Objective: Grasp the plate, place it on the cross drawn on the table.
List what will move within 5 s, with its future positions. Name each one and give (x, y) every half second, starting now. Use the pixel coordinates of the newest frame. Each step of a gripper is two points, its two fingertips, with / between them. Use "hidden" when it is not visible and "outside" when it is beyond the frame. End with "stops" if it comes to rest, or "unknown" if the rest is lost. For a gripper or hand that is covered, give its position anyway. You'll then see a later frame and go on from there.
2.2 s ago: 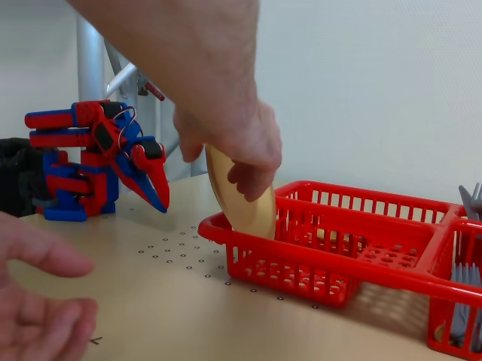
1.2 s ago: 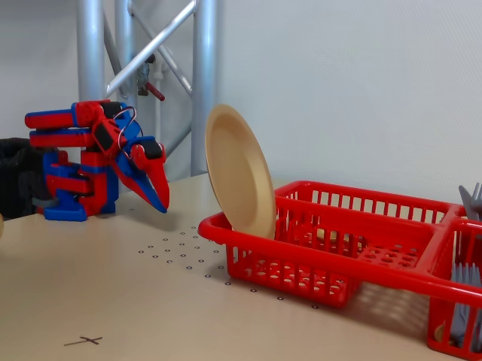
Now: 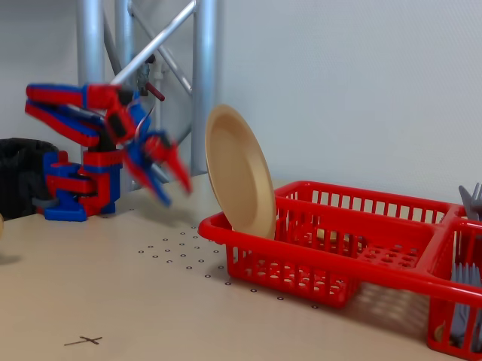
tan plate: (241, 174) (241, 174) (241, 174) (241, 174) (241, 174) (241, 174) (239, 174) (237, 175) (236, 170) (244, 146) (252, 122)
gripper: (180, 198)/(195, 189) (222, 116)/(239, 93) (214, 93)/(236, 70) (213, 103)/(235, 86) (210, 129)/(234, 116) (214, 146)/(239, 134) (210, 162)/(234, 153) (211, 165)/(218, 162) (207, 160)/(208, 159) (213, 149)/(214, 148) (223, 117)/(224, 117)

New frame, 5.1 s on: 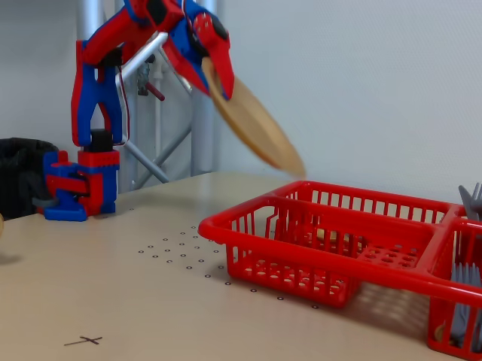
tan plate: (253, 117) (231, 114) (184, 143) (120, 185) (85, 243) (80, 282) (82, 304) (84, 326) (89, 340) stops
gripper: (226, 106)/(226, 106) (207, 101)/(207, 101) (163, 125)/(164, 125) (95, 145)/(96, 145) (67, 213)/(68, 212) (60, 252)/(60, 252) (59, 277)/(59, 276) (61, 307)/(73, 300) (72, 290)/(92, 278) (154, 196)/(158, 192) (218, 148)/(218, 148)

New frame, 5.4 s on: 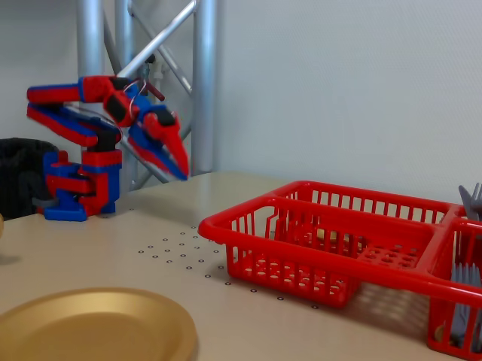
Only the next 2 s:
gripper: (188, 178)/(188, 178) (175, 205)/(175, 205) (171, 211)/(171, 211) stops

